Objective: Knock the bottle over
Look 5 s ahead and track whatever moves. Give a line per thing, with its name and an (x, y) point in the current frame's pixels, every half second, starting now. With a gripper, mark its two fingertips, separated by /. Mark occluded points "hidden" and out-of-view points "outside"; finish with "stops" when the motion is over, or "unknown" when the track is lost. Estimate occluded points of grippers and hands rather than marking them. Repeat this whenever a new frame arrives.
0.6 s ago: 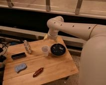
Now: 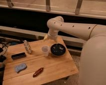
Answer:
robot's right gripper: (45, 42)/(57, 44) (45, 42)/(57, 44) (45, 42)/(57, 44) (46, 42)/(56, 43) (46, 42)/(54, 42) (48, 41)/(51, 42) (47, 42)/(50, 42) (47, 43)/(49, 43) (45, 44)/(48, 44) (45, 45)/(48, 45) (45, 47)/(48, 47)

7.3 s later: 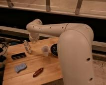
small clear plastic bottle: (28, 47) (28, 47) (28, 47) (28, 47) (28, 47) (27, 47) (27, 47) (26, 47) stops
robot's right gripper: (34, 44)/(35, 44) (30, 46)/(38, 44) (28, 45)/(39, 43) (32, 44)/(36, 43) (31, 44)/(36, 43) (29, 45)/(39, 43) (28, 45)/(38, 43) (29, 44)/(39, 43) (29, 44)/(39, 42) (29, 44)/(39, 42) (30, 44)/(37, 43)

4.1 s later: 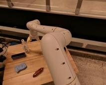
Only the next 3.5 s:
small clear plastic bottle: (26, 46) (26, 46) (26, 46) (25, 46) (23, 46) (23, 44) hidden hidden
robot's right gripper: (29, 44)/(39, 42) (29, 44)/(39, 42) (30, 44)/(36, 43) (28, 45)/(29, 45) (27, 46)/(27, 46) (27, 45)/(28, 45) (28, 45)/(28, 45) (26, 45)/(27, 45)

